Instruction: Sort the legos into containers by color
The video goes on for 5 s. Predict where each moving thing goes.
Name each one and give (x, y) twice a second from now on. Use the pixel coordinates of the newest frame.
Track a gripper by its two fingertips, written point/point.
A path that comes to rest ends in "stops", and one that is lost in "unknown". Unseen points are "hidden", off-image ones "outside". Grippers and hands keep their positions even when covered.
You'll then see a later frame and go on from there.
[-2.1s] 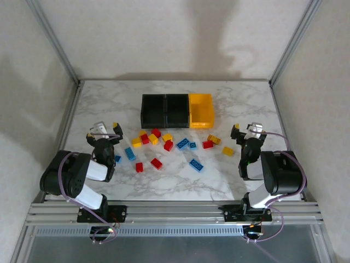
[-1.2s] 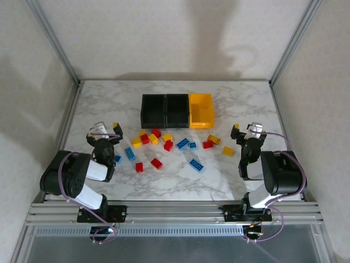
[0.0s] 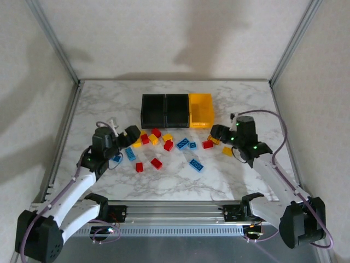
long blue lego brick: (196, 165) (192, 165) (186, 164) (179, 162) hidden (188, 135) hidden hidden (199, 114) stops
robot's left gripper: (126, 135)/(137, 128) (132, 154)/(143, 147) (133, 156)/(143, 149) (133, 156)/(143, 148) (133, 158)/(143, 150) (140, 158)/(150, 151) (157, 150)/(168, 145) (157, 149)/(169, 144) (156, 149)/(168, 144) (153, 146)/(165, 141) (149, 155)/(163, 151)
robot's right gripper: (213, 129)/(223, 132) (197, 161)/(208, 161) (178, 164)/(188, 162) (176, 166)/(187, 163) (178, 164)/(181, 163) (186, 136)/(189, 136) (201, 112)/(204, 112) (200, 112)/(204, 113) (197, 113)/(204, 113) (200, 103)/(208, 104) (200, 129)/(210, 130)

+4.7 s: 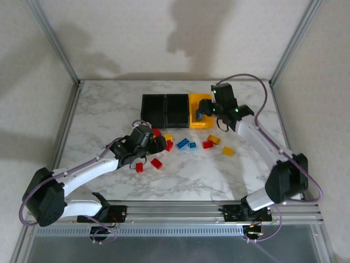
red lego brick: (156, 163) (156, 163) hidden hidden hidden hidden hidden hidden (178, 118) stops
robot's left gripper: (151, 146)/(163, 142) (148, 160)/(161, 154) (149, 167)/(162, 160) (154, 163)/(159, 161) (164, 138)/(170, 136) (175, 113)/(180, 112) (177, 113)/(182, 112) (174, 116)/(180, 115) (174, 114)/(181, 113) (169, 111)/(178, 110) (156, 138)/(167, 136)
robot's right gripper: (202, 106)/(211, 107) (195, 141)/(204, 140) (191, 155)/(199, 154) (193, 156)/(200, 154) (195, 156)/(203, 156) (198, 154)/(206, 154) (199, 153)/(208, 154) (200, 153)/(208, 153) (200, 153)/(209, 154) (199, 150)/(208, 150) (193, 149)/(202, 149)

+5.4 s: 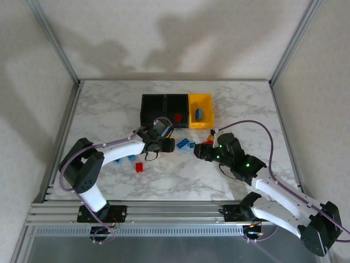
robot's left gripper: (161, 144)/(171, 145) (164, 145)/(173, 146) (166, 143)/(171, 144) (172, 124)/(177, 125) (176, 114)/(182, 114) (175, 110)/(181, 110) (175, 111)/(182, 110) (173, 108)/(181, 108) (152, 123)/(163, 121) (142, 142)/(153, 139) (145, 146)/(155, 143)

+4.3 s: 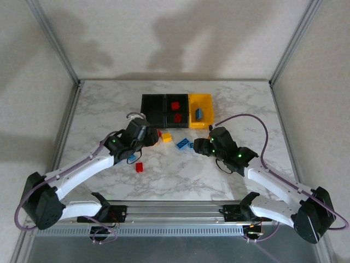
small blue lego brick: (192, 146) hidden hidden hidden hidden hidden hidden (195, 119) stops
robot's left gripper: (143, 135)/(154, 133) (145, 146)/(155, 143) (145, 147)/(155, 144) (145, 147)/(155, 144) (145, 148)/(155, 144) (148, 143)/(157, 140) (148, 141)/(158, 138) (148, 142)/(158, 139) (148, 144)/(158, 140) (141, 146)/(153, 141) (139, 138)/(150, 134)
robot's right gripper: (196, 143)/(208, 144) (199, 145)/(211, 147) (191, 143)/(202, 144) (189, 146)/(198, 146) (191, 142)/(196, 142) (201, 112)/(207, 113) (196, 111)/(201, 111) (194, 110)/(201, 111) (198, 106)/(207, 108) (200, 123)/(210, 124) (204, 135)/(213, 137)

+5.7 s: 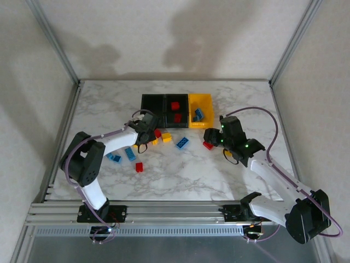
robot's left gripper: (141, 137)/(148, 135) (141, 135)/(146, 134) (145, 127)/(149, 125) (167, 111)/(171, 110) (173, 109)/(177, 109) (170, 112)/(178, 112) (164, 111)/(173, 111) (140, 130)/(151, 128) (131, 138)/(143, 135) (130, 143)/(142, 140) (132, 141)/(139, 139)
robot's right gripper: (207, 134)/(216, 136) (206, 134)/(215, 136) (194, 144)/(202, 143) (196, 144)/(204, 144) (197, 145)/(205, 144) (197, 145)/(205, 145) (197, 145)/(205, 145) (182, 152)/(190, 149) (169, 154)/(178, 150) (170, 152)/(179, 148) (172, 151)/(181, 147)

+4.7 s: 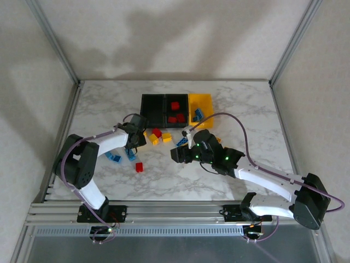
robot's left gripper: (132, 143)/(140, 141) (131, 136)/(139, 133) (139, 116)/(146, 113) (150, 112)/(157, 110) (150, 114)/(157, 112) (148, 115)/(158, 112) (146, 113)/(158, 110) (136, 138)/(148, 134) (135, 141)/(146, 137) (135, 144)/(146, 140) (135, 144)/(146, 141)
robot's right gripper: (171, 152)/(180, 148) (172, 150)/(181, 147) (173, 146)/(183, 143) (177, 143)/(187, 141) (179, 143)/(189, 141) (181, 143)/(191, 142) (185, 144)/(199, 145) (182, 139)/(195, 143) (178, 140)/(191, 144) (177, 142)/(187, 145) (178, 144)/(185, 146)

